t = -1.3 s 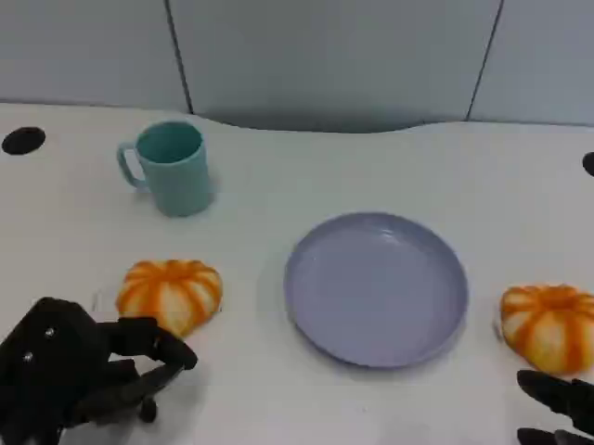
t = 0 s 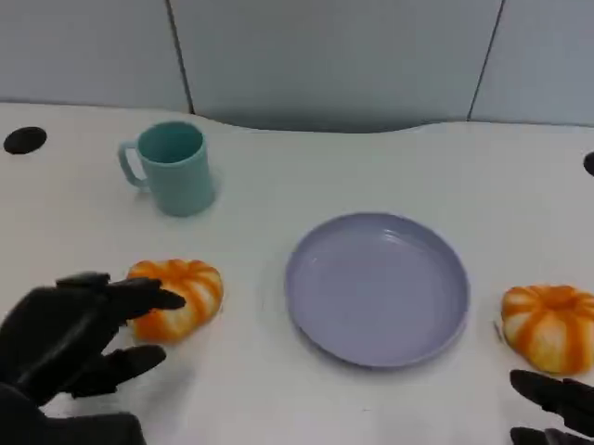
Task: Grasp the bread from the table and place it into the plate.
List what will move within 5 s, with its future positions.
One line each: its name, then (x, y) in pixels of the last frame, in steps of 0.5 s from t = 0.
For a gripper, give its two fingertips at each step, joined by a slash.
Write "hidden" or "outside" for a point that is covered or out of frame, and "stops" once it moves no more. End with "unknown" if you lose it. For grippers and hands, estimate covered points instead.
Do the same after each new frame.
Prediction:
orange striped bread: (171, 300) (169, 300) (169, 300) (170, 300) (170, 299) (171, 299) (171, 293) (173, 292) (178, 289) (205, 242) (231, 201)
left gripper: (164, 353)/(184, 301) (133, 344)/(180, 236) (138, 341)/(197, 243) (146, 340)/(200, 253) (154, 339)/(198, 258) (162, 337)/(197, 263) (164, 329)/(195, 257) (167, 327)/(195, 255) (176, 320)/(198, 252) (203, 275)/(213, 206) (222, 243)/(223, 168)

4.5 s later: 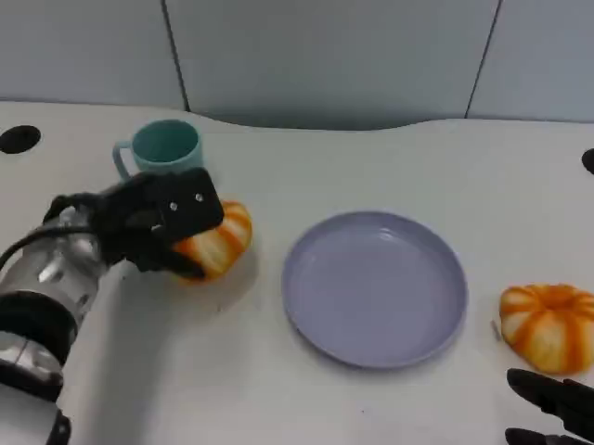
orange striped bread: (205, 242) (231, 201) (298, 241) (365, 281) (381, 284) (385, 280) stops
purple plate: (376, 289) (376, 289) (376, 289) (376, 289) (391, 280) (406, 272) stops
left gripper: (203, 275)/(213, 206) (222, 243)/(223, 168) (276, 278)/(301, 204) (331, 313)/(379, 241) (345, 316)/(396, 249) (344, 305)/(399, 234) (355, 246)/(411, 144) (239, 263)/(275, 163) (181, 339)/(190, 257) (183, 380)/(197, 370) (179, 377)/(182, 374)
right gripper: (506, 434)/(508, 374) (504, 434)/(505, 375) (497, 435)/(498, 376) (490, 436)/(491, 377) (487, 436)/(487, 378) (486, 437)/(486, 378) (489, 438)/(490, 378) (493, 432)/(494, 373) (502, 435)/(503, 375) (508, 443)/(508, 385) (515, 436)/(516, 376)

